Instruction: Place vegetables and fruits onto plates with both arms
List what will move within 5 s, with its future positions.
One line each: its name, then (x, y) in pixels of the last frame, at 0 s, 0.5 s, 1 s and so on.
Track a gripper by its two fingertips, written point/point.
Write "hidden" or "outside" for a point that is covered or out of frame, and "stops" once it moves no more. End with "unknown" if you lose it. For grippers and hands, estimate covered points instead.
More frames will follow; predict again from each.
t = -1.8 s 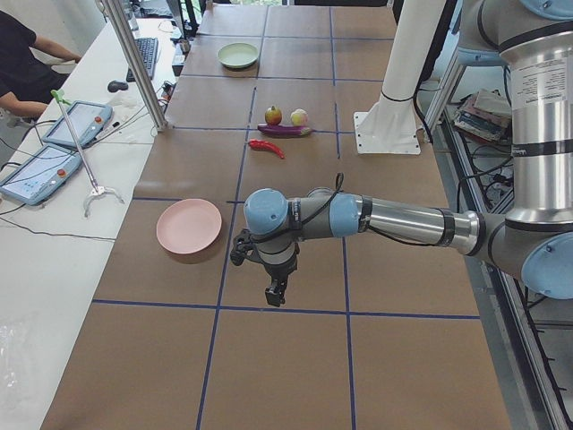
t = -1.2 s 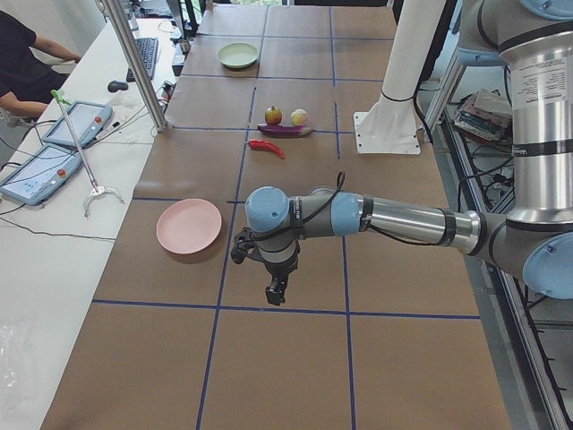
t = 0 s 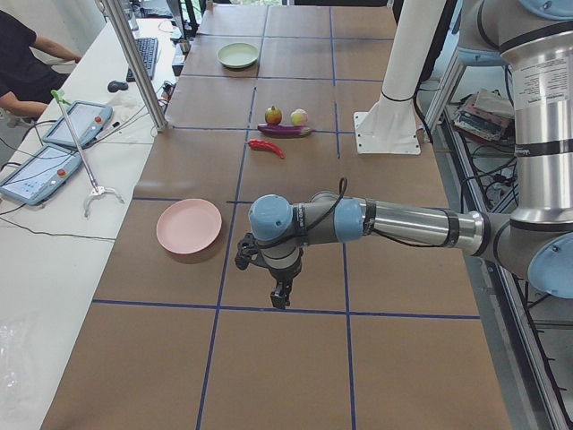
yellow-pink peach: (299, 117) (299, 117) (299, 117) (299, 117) (299, 117) (299, 117) (299, 117) (300, 117) (300, 116) (287, 93) (274, 71)
robot's left gripper: (286, 304)/(297, 273) (286, 301)/(296, 270) (286, 294)/(296, 263) (285, 293)/(295, 262) (284, 291)/(294, 260) (284, 291)/(294, 260) (284, 289)/(294, 259) (283, 289)/(294, 258) (280, 288)/(292, 258) (278, 281)/(290, 251) (273, 248)/(280, 219)
robot's right gripper: (312, 10)/(312, 5) (310, 13)/(310, 8) (302, 29)/(303, 25) (299, 50)/(302, 46) (295, 85)/(303, 79) (284, 109)/(297, 102) (285, 119)/(298, 112) (290, 122)/(303, 114) (293, 123)/(305, 116) (292, 99)/(303, 95) (274, 74)/(284, 70)

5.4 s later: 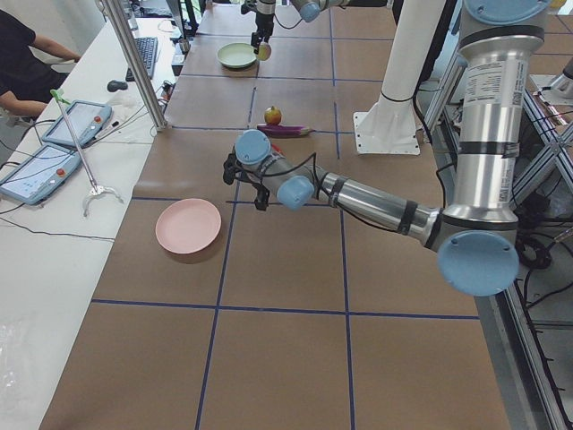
yellow-pink peach: (263, 51) (253, 50) (244, 50) (239, 50) (242, 52) (246, 54) hidden hidden hidden (247, 55) (247, 55)
purple eggplant: (285, 130) (285, 130) (285, 130) (285, 130) (285, 130) (285, 130) (267, 134) (243, 139) (218, 147) (185, 192) (180, 207)
robot's left gripper: (265, 197)/(271, 172) (265, 154)/(273, 134) (262, 139)/(269, 121) (271, 135)/(276, 118) (286, 136)/(289, 120) (293, 138)/(295, 124) (289, 131)/(289, 125) (271, 126)/(271, 120) (231, 152)/(231, 147) (196, 197)/(197, 191) (186, 226)/(188, 220)
robot's right gripper: (255, 56)/(263, 49) (239, 48)/(245, 41) (234, 52)/(239, 46) (234, 56)/(240, 48) (233, 54)/(239, 46) (234, 52)/(240, 45) (237, 47)/(244, 42) (246, 59)/(256, 56) (263, 84)/(274, 81) (271, 102)/(283, 97) (269, 109)/(281, 103)

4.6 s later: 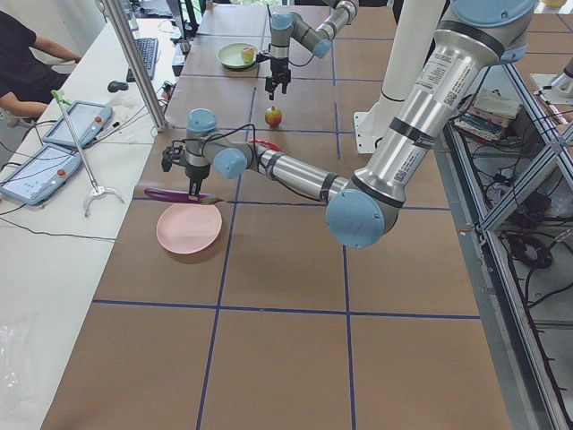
red-yellow pomegranate: (273, 116) (273, 116) (273, 116) (270, 110) (260, 95) (251, 80) (245, 66) (240, 52) (236, 40) (227, 48) (227, 48)
purple eggplant: (182, 197) (180, 208) (178, 219) (176, 227) stops
red chili pepper: (267, 147) (267, 147) (267, 147) (267, 147) (267, 147) (267, 147) (261, 147) (253, 147) (244, 149) (210, 180) (198, 202)
robot's left gripper: (194, 202)/(195, 196) (185, 226)/(187, 221) (181, 229)/(186, 211) (179, 218)/(184, 198) (210, 182)/(216, 163) (241, 156)/(249, 139) (258, 148)/(264, 136) (254, 148)/(257, 144) (238, 147)/(240, 143) (203, 176)/(204, 171) (185, 207)/(185, 202)
robot's right gripper: (272, 103)/(283, 98) (268, 110)/(281, 104) (265, 113)/(279, 108) (266, 120)/(279, 114) (267, 123)/(278, 118) (248, 92)/(259, 89) (232, 55)/(240, 50) (234, 46)/(239, 39) (237, 51)/(242, 43) (235, 56)/(241, 46) (233, 47)/(240, 40)

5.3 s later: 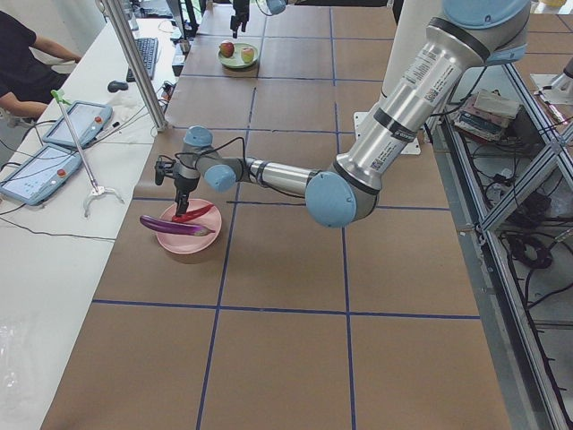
robot's left gripper: (178, 216)/(178, 203) (173, 213)/(177, 193) (174, 220)/(183, 195) (197, 258)/(210, 231) (233, 261)/(244, 232) (261, 272)/(269, 242) (268, 274)/(277, 244) (272, 273)/(280, 243) (284, 278)/(290, 248) (287, 287)/(292, 256) (286, 287)/(292, 256)
robot's right gripper: (237, 44)/(245, 38) (245, 34)/(253, 29) (258, 16)/(262, 11) (279, 11)/(281, 5) (291, 6)/(291, 1) (299, 4)/outside stops

